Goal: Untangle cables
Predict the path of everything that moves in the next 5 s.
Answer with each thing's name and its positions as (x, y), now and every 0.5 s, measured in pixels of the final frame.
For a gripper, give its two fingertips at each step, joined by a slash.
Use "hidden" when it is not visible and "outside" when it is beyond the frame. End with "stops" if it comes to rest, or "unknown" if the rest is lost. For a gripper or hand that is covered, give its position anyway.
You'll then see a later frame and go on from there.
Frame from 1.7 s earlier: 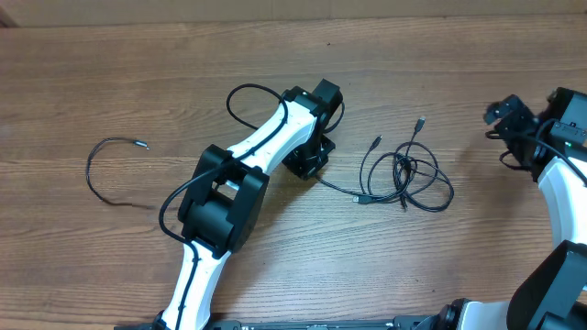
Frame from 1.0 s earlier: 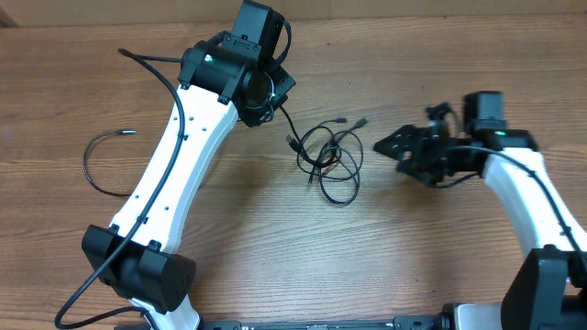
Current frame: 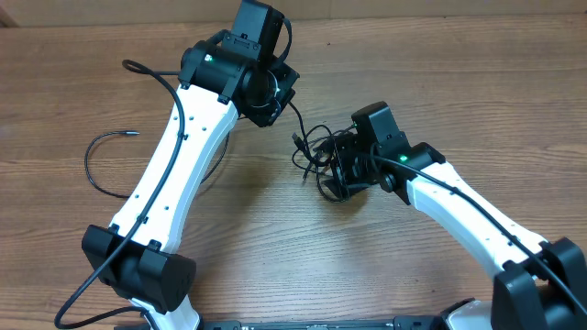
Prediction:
black cable with slim silver plug: (202, 156) (202, 155) (183, 146) (153, 133) (122, 120) (93, 133) (85, 173) (86, 147) (75, 71) (68, 54) (69, 60)
black USB cable: (320, 154) (314, 157) (312, 159) (312, 162) stops
robot's left gripper: (285, 98)/(285, 98) (287, 103)/(287, 103) (229, 106)/(229, 106) (191, 102)/(191, 102) (150, 49)/(150, 49) (19, 61)/(19, 61) (37, 162)/(37, 162) (75, 120)/(75, 120) outside (8, 15)/(8, 15) (47, 104)/(62, 68)
robot's right gripper: (316, 152)/(324, 180) (310, 173)/(310, 173) (336, 163)/(337, 163) (384, 160)/(403, 175) (366, 154)/(400, 176) (365, 154)/(400, 176) (366, 155)/(401, 178) (365, 155)/(401, 177) (364, 150)/(399, 172) stops

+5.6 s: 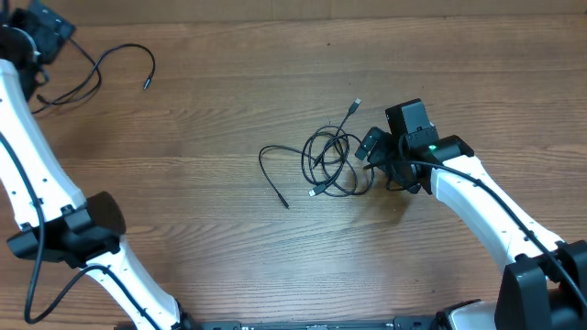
robot's left gripper: (40, 81)/(70, 36) (27, 95)/(72, 48) (98, 200)/(136, 160) (173, 202)/(204, 175) (253, 178)/(290, 165) (256, 188)/(295, 174) (252, 186)/(290, 172) (249, 185)/(288, 171) (247, 185)/(286, 171) (250, 185)/(288, 171) (282, 163)/(317, 154)
robot's right gripper: (363, 149)/(399, 172) (363, 149)/(399, 172) (363, 150)/(399, 173) (363, 150)/(399, 173) (363, 150)/(399, 173) (363, 150)/(399, 173) (362, 145)/(397, 169) (361, 151)/(389, 160) (362, 172)/(362, 172) (346, 113)/(346, 113) (327, 131)/(327, 131)

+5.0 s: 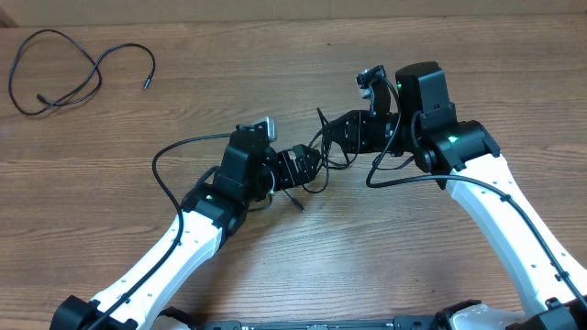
black USB cable: (312, 167) (307, 167) (304, 181) (295, 177) (302, 171) (302, 171) (302, 171) (301, 171) (295, 162) (282, 140) (279, 122)
thin black USB cable: (330, 148) (323, 136) (350, 147) (338, 185) (339, 180) (339, 180) (339, 180) (339, 180) (332, 178) (315, 175) (307, 172)
robot's left gripper: (282, 163)/(317, 154) (294, 159)/(327, 151) (283, 178)/(310, 168) (276, 156)/(277, 155) (282, 125)/(284, 124) (279, 156)/(291, 137) (308, 158)/(313, 141) (315, 146)/(319, 137) (329, 127)/(329, 127) (286, 73)/(286, 73) (297, 61)/(297, 61)
robot's right gripper: (327, 131)/(327, 131) (325, 119)/(325, 119) (404, 79)/(404, 79) (410, 113)/(437, 126) (361, 137)/(393, 151) (347, 144)/(381, 156) (348, 144)/(384, 157) (348, 144)/(384, 157) (350, 147)/(384, 160) (336, 148)/(373, 158) (310, 146)/(332, 151)

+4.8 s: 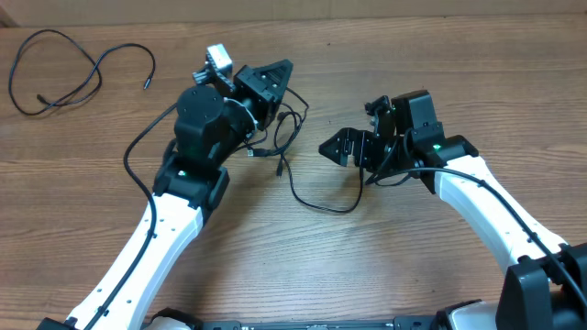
black USB cable: (273, 126) (276, 116) (272, 105) (225, 101) (270, 104) (303, 127) (287, 142) (283, 145) (283, 145) (274, 142) (249, 132)
thin black USB cable: (305, 172) (308, 174) (310, 178) (236, 168) (243, 154) (281, 161) (276, 165) (273, 165) (273, 165) (294, 164) (355, 160)
robot's left gripper: (289, 64)/(289, 64) (298, 51)/(298, 51) (293, 39)/(293, 39) (196, 26)/(196, 26) (279, 27)/(279, 27) (320, 27)/(320, 27) (260, 80)/(260, 80) (267, 86)/(268, 86) (269, 86)/(269, 86) (271, 87)/(271, 87) (223, 88)/(223, 88)
robot's right gripper: (322, 150)/(352, 157) (294, 135)/(316, 150) (317, 148)/(321, 152) (415, 153)/(423, 163) (377, 156)/(394, 170) (377, 162)/(394, 177) (354, 168)/(373, 178) (327, 137)/(347, 130) (326, 143)/(341, 136) (330, 140)/(330, 140) (427, 122)/(427, 122)

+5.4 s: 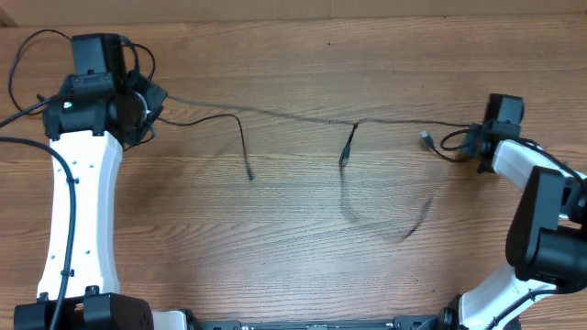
black USB cable: (229, 124) (198, 143) (117, 159) (50, 199) (37, 211) (18, 225) (32, 208) (48, 206) stops
robot's left gripper: (149, 107)/(150, 107) (93, 140)/(94, 140) (21, 130)/(21, 130) outside outside outside (15, 180)/(16, 179) (81, 207)/(81, 207) (71, 236)/(92, 195) (31, 195)/(52, 149) (167, 88)/(200, 58)
robot's right gripper: (489, 144)/(489, 144) (508, 156)/(508, 156) (455, 137)/(487, 157) stops

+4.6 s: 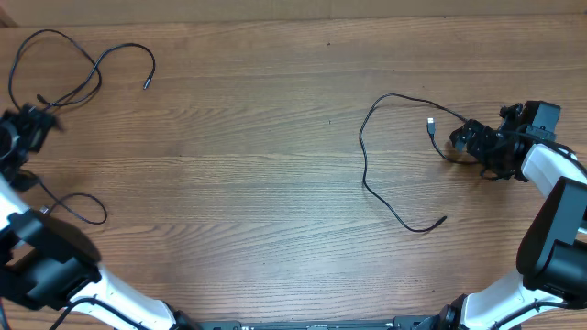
thin black USB cable: (405, 156) (405, 156) (405, 156) (405, 156) (404, 158) (347, 148) (209, 115) (184, 114) (185, 131) (153, 149) (153, 160)
robot's left gripper: (43, 179)/(64, 133) (206, 68)/(245, 46) (337, 69)/(378, 81) (354, 99)/(386, 116) (364, 114)/(379, 122) (322, 102)/(322, 102) (178, 44)/(178, 44) (159, 78)/(160, 78) (104, 91)/(104, 91) (109, 103)/(109, 103) (133, 133)/(151, 125)

